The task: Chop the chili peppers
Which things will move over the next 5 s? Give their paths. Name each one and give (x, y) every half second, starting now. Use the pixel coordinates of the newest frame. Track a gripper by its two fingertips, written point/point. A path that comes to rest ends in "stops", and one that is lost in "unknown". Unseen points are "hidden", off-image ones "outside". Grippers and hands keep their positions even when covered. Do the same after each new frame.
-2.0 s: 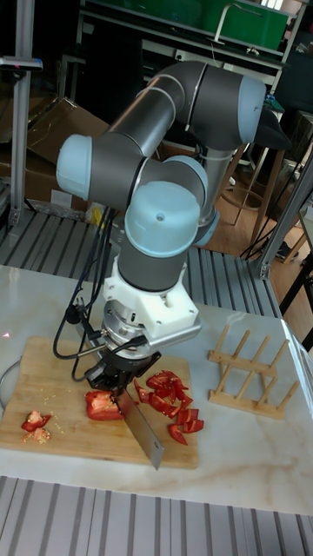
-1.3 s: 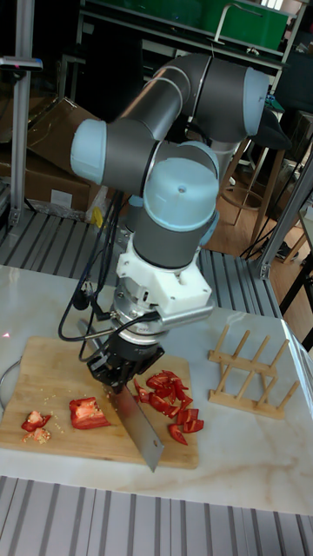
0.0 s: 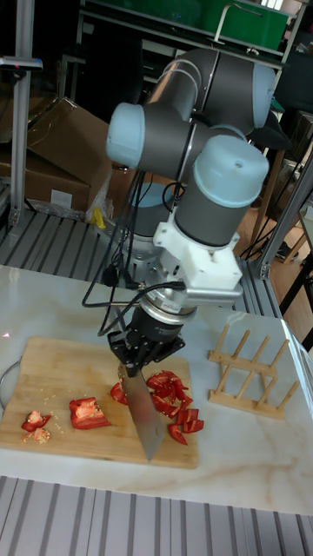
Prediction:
steel cleaver: (137, 393) (135, 394) (132, 394) (131, 393) (129, 392) (127, 391) (127, 392) (128, 393) (128, 395) (127, 397) (126, 401)
black robot gripper: (129, 377)/(135, 376) (130, 379)/(135, 379) (130, 382)/(136, 383) (129, 383)/(135, 384) (128, 382)/(134, 384) (126, 382)/(132, 384) (127, 383)/(133, 385) (128, 384)/(133, 386) (127, 386)/(133, 388) (127, 388)/(133, 389) (126, 391)/(132, 392)

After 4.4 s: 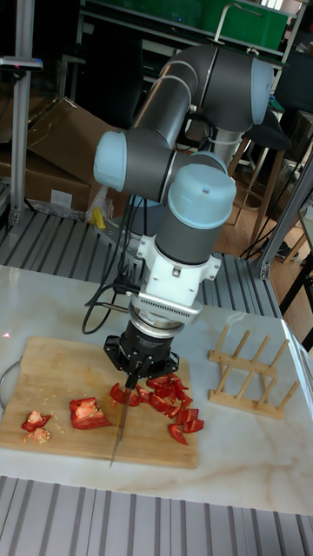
steel cleaver: (127, 397) (126, 400) (126, 403) (124, 402) (122, 399) (126, 397) (126, 400) (124, 404) (125, 408) (133, 413) (143, 413)
curved red pepper slice: (124, 397) (120, 398) (117, 400) (111, 400) (105, 401) (104, 401) (104, 401) (103, 401) (104, 401) (109, 401) (119, 400)
small red pepper slice: (134, 400) (133, 402) (132, 404) (130, 405) (128, 406) (127, 406) hidden hidden hidden hidden hidden
black robot gripper: (127, 387)/(133, 389) (126, 390)/(132, 392) (125, 393)/(131, 394) (123, 390)/(129, 392) (121, 387)/(127, 388) (122, 384)/(128, 384) (119, 387)/(124, 386) (115, 391)/(120, 389) (114, 395)/(120, 392) (123, 400)/(128, 398) (133, 400)/(138, 398)

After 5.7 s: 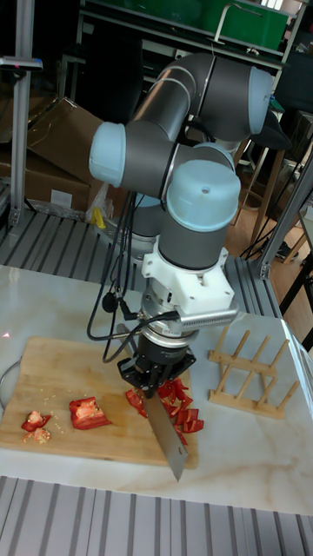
steel cleaver: (156, 412) (155, 405) (140, 404) (121, 405) (107, 406) (104, 407) (103, 405) (102, 403) (102, 402) (101, 404) (100, 406)
black robot gripper: (147, 398)/(153, 396) (148, 391)/(154, 390) (135, 390)/(141, 390) (118, 391)/(124, 392) (107, 392)/(113, 394) (104, 393)/(110, 395) (103, 392)/(109, 393) (102, 390)/(109, 392) (102, 389)/(108, 391) (101, 392)/(107, 393) (100, 394)/(106, 395)

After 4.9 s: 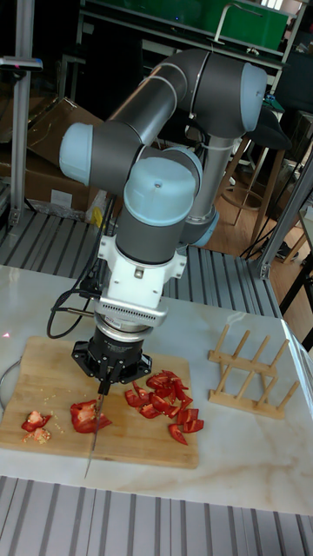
steel cleaver: (100, 405) (101, 407) (101, 409) (102, 410) (102, 409) (102, 409) (103, 405) (107, 399) (119, 397) (131, 395) (130, 390)
large red pepper chunk: (89, 417) (89, 418) (90, 418) (90, 419) (90, 420) (90, 420) (91, 416) (91, 410) stops
triangular red pepper piece: (104, 422) (104, 422) (105, 423) (106, 423) (107, 423) (107, 424) (109, 419) (112, 413) (120, 413) (128, 413) hidden
black robot gripper: (100, 393)/(106, 395) (100, 395)/(106, 396) (100, 396)/(106, 397) (100, 397)/(106, 398) (99, 397)/(105, 398) (98, 397)/(105, 397) (99, 393)/(105, 393) (103, 387)/(109, 387) (115, 385)/(122, 385) (128, 382)/(134, 382) (125, 376)/(131, 376)

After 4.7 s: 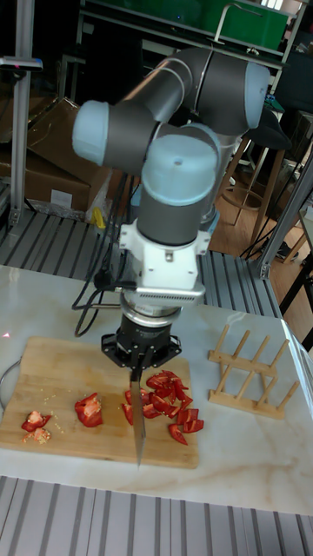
steel cleaver: (136, 394) (126, 387) (116, 381) (109, 389) (106, 389) (104, 391) (104, 393) (103, 395) (111, 390) (118, 386) (122, 385)
black robot gripper: (133, 381)/(139, 381) (120, 372)/(126, 372) (107, 364)/(113, 363) (99, 375)/(105, 373) (96, 377)/(101, 374) (94, 379)/(99, 376) (93, 381)/(99, 378) (92, 383)/(98, 380) (101, 375)/(107, 373) (110, 369)/(116, 368) (116, 368)/(122, 368)

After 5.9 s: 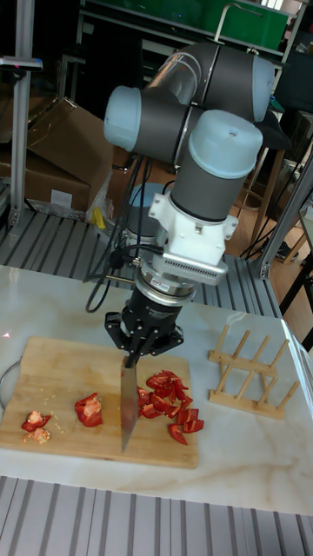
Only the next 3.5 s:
steel cleaver: (129, 383) (108, 386) (99, 384) (97, 382) (96, 383) (96, 386) (96, 388) (94, 390)
black robot gripper: (127, 367)/(133, 368) (107, 371)/(114, 373) (98, 369)/(104, 371) (95, 368)/(101, 369) (92, 369)/(99, 370) (92, 372)/(98, 372) (92, 374)/(98, 374) (89, 376)/(96, 376)

